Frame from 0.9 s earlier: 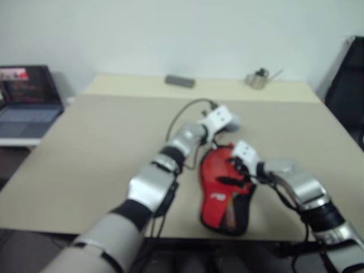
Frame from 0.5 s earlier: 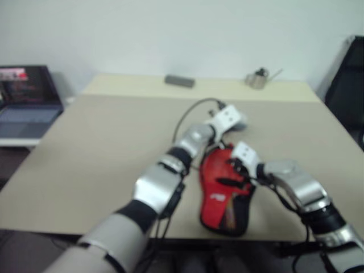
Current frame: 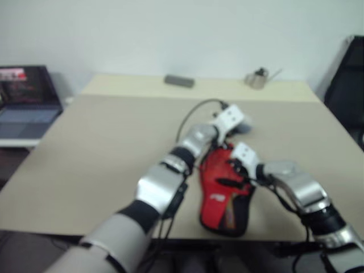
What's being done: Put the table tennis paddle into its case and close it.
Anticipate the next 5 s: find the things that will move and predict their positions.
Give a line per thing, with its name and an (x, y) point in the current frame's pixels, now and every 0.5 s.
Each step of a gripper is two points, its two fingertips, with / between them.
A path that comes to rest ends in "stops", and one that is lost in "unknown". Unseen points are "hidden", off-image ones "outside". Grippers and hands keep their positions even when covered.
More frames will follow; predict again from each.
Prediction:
left gripper: (242, 130)/(237, 120) (226, 119)/(218, 108) (195, 135)/(189, 123) (195, 139)/(190, 124) (219, 156)/(219, 139) (228, 173)/(229, 154) (233, 175)/(230, 152) (231, 175)/(227, 152) (229, 175)/(224, 153) stops
right gripper: (214, 180)/(225, 162) (213, 180)/(224, 162) (215, 180)/(225, 162) (217, 167)/(225, 148) (249, 171)/(258, 154) (253, 172)/(264, 154) (254, 167)/(265, 149) (256, 150)/(268, 133) (257, 133)/(270, 117) (242, 125)/(255, 116) (238, 130)/(248, 123)

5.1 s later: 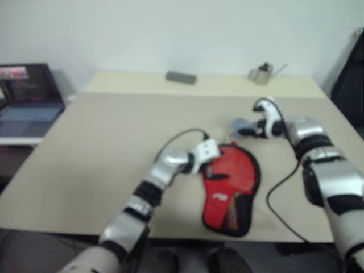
blue plush zipper charm: (242, 129) (242, 129) (254, 135) (270, 144) (285, 152) (290, 186) (292, 221) (284, 244) (276, 257) (270, 259) (263, 270)
red and black paddle case: (230, 189) (230, 189) (231, 189) (231, 189) (232, 189) (234, 190) (235, 191) (237, 192) stops
left gripper: (230, 176)/(224, 154) (230, 177)/(224, 154) (230, 177)/(224, 154) (231, 177)/(224, 154) (231, 177)/(225, 154) (233, 178)/(226, 155) (235, 179)/(228, 155) (236, 180)/(230, 156) stops
right gripper: (237, 131)/(246, 125) (241, 130)/(244, 127) (253, 136)/(256, 134) (269, 145)/(272, 143) (284, 154)/(288, 152) (289, 191)/(292, 188) (291, 228)/(295, 224) (285, 254)/(289, 249) (277, 268)/(280, 262) (268, 268)/(267, 263) (279, 257)/(260, 249)

